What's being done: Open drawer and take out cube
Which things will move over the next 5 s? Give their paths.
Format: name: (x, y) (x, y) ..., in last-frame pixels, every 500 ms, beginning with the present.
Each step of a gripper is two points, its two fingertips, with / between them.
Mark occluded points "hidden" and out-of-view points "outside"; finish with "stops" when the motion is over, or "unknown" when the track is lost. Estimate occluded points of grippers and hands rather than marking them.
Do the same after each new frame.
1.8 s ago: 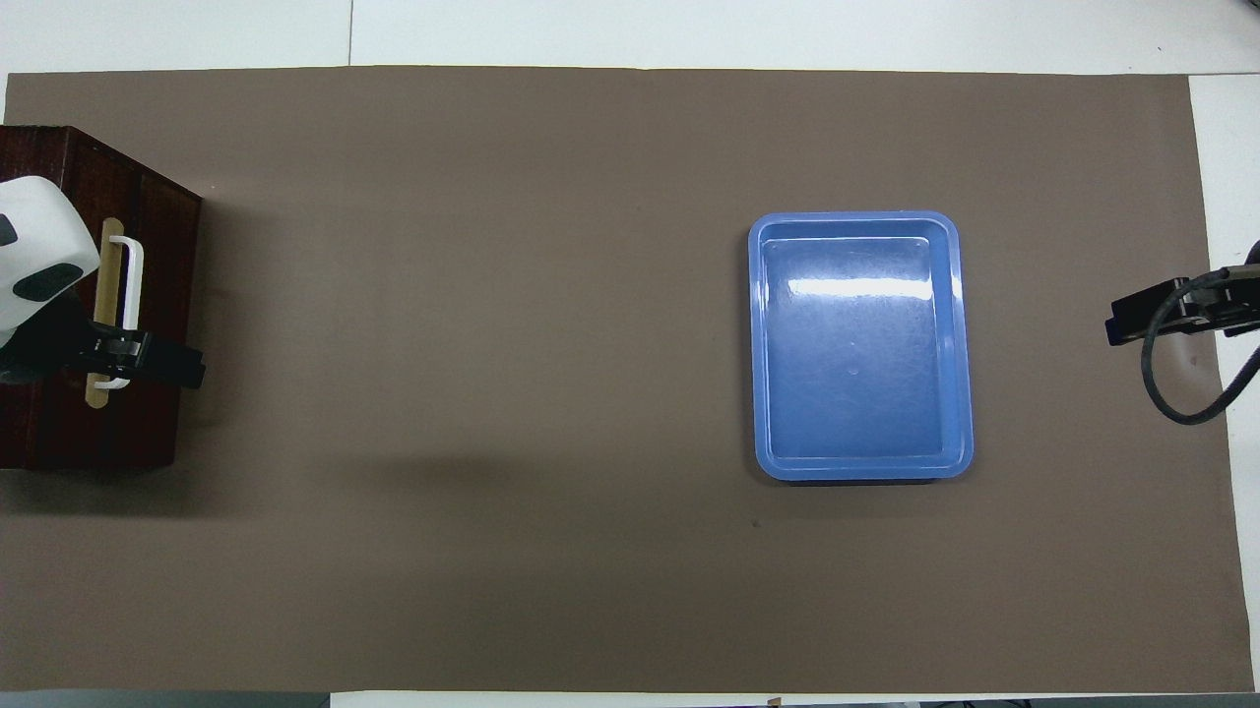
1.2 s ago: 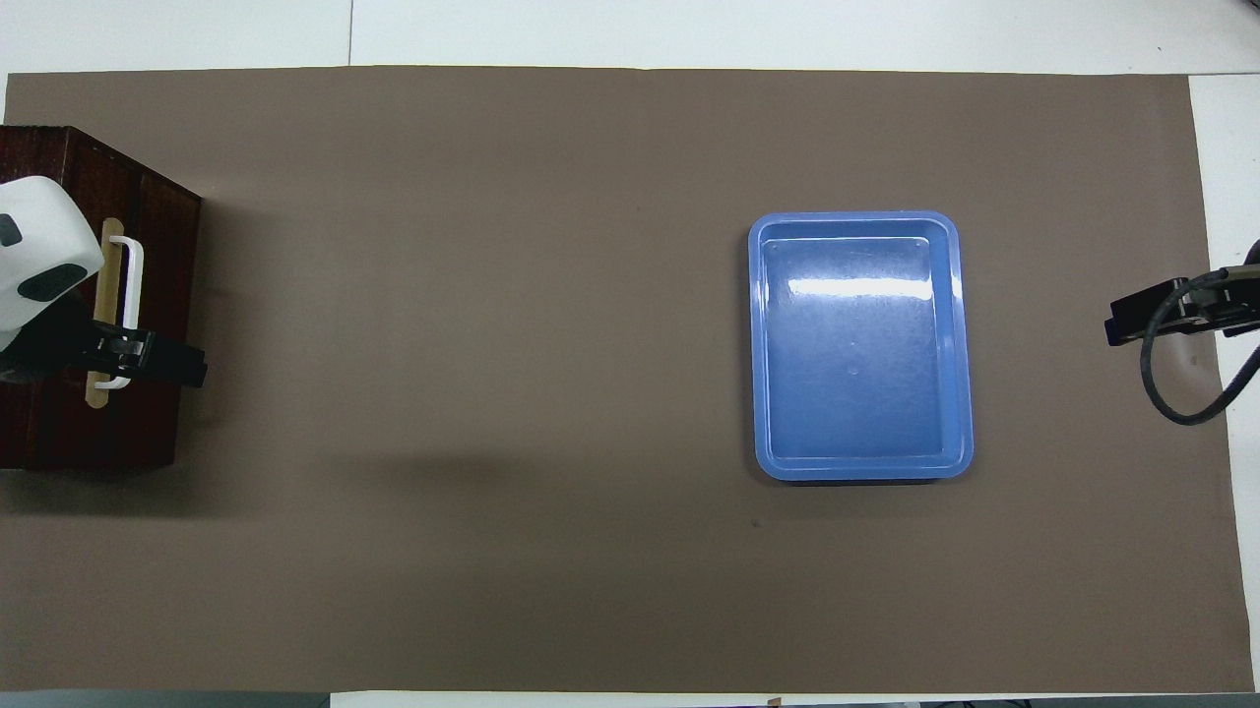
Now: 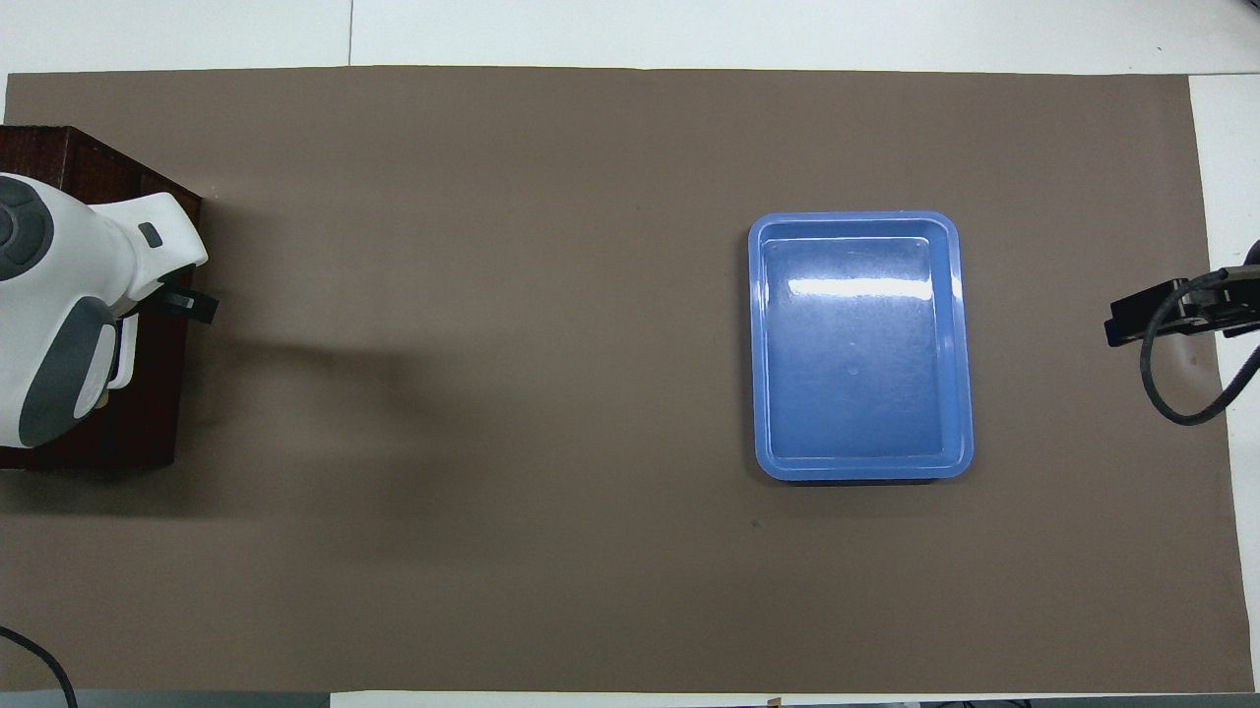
wooden drawer with white handle: (35, 309) (35, 309) (71, 309) (116, 309) (138, 309) stops
robot's left gripper: (190, 306)/(99, 281) (211, 314)/(125, 293) (251, 312)/(167, 294) (312, 325)/(231, 303) (314, 333)/(232, 312) (294, 289)/(197, 289) (165, 244)/(84, 303) (114, 241)/(79, 322) (120, 244)/(102, 323) (140, 254)/(126, 333) (146, 260)/(135, 331)

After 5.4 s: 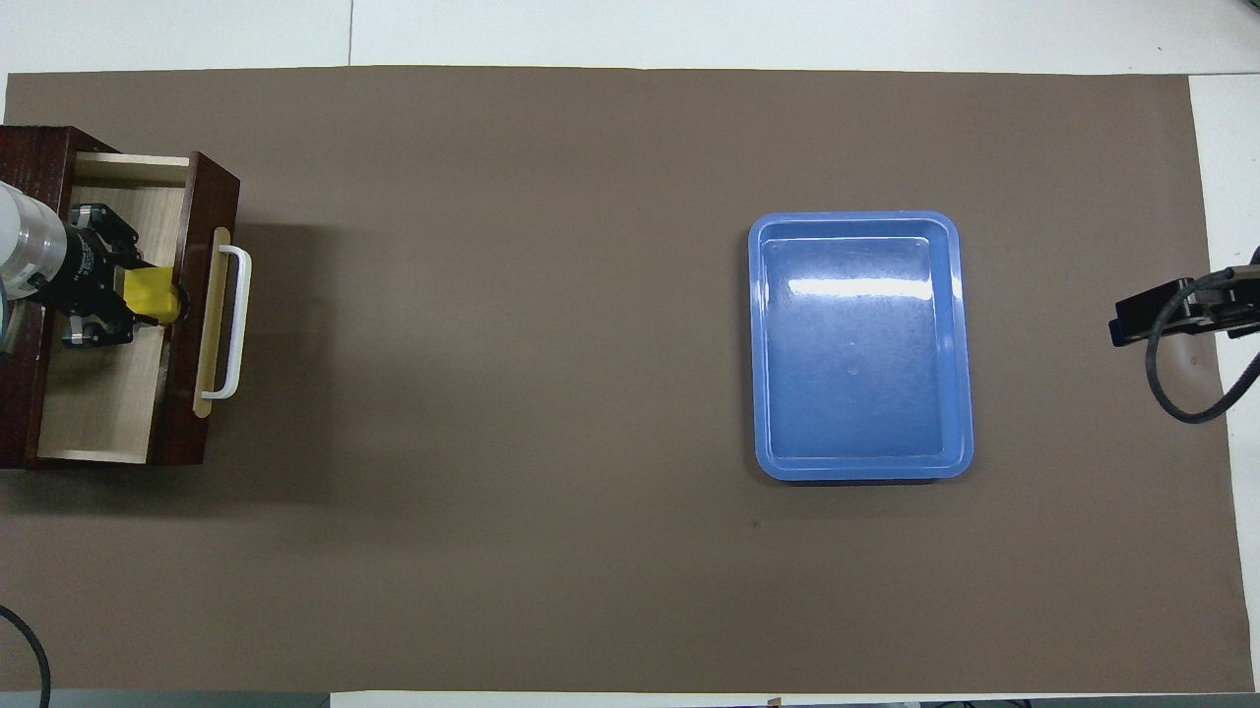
yellow cube: (150, 293) (141, 267) (318, 262) (411, 280) (526, 301) (533, 295) (533, 298) (533, 300) (538, 303) (544, 303) (585, 280)
robot's left gripper: (148, 274)/(146, 319) (116, 244)/(113, 294) (306, 242)/(312, 293) (477, 290)/(487, 343) (505, 282)/(516, 335) (506, 278)/(517, 330) (507, 280)/(518, 332) (508, 281)/(519, 333) (514, 289)/(525, 341) (505, 275)/(518, 342) (456, 273)/(459, 362)
robot's right gripper: (1228, 327)/(1120, 334) (1228, 327)/(1120, 334) (1156, 364)/(1058, 337) (938, 375)/(879, 306) (732, 368)/(711, 289) (588, 365)/(575, 282) (554, 368)/(535, 281) (555, 367)/(535, 281) (552, 340)/(541, 289) (554, 340)/(544, 289) (588, 316)/(580, 265)

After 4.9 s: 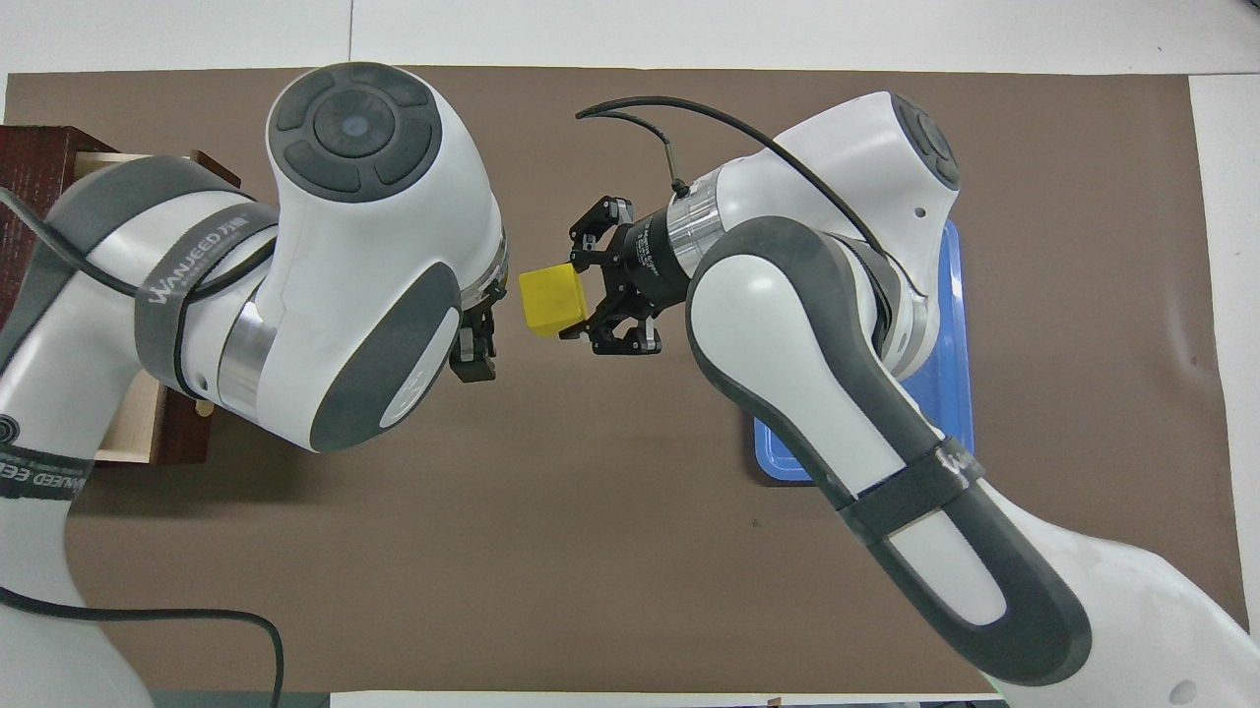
wooden drawer with white handle: (138, 309) (138, 309) (138, 309) (105, 309) (60, 309) (35, 309) stops
yellow cube: (551, 297) (695, 230) (795, 256) (818, 270) (811, 278) (806, 287) stops
robot's left gripper: (473, 261)/(480, 351) (366, 311)/(359, 395) (263, 300)/(246, 380) (204, 278)/(180, 355) (125, 273)/(93, 349) (116, 274)/(83, 349) (133, 272)/(99, 347) (235, 274)/(193, 349) (229, 298)/(147, 367) (141, 321)/(36, 357) (195, 328)/(88, 356)
robot's right gripper: (568, 332)/(558, 281) (721, 260)/(716, 211) (813, 286)/(805, 242) (820, 292)/(815, 252) (807, 304)/(802, 265) (807, 313)/(801, 270) (814, 319)/(804, 253) (894, 294)/(873, 217) (1021, 321)/(953, 261) (1143, 327)/(1037, 325) (1179, 368)/(1066, 373)

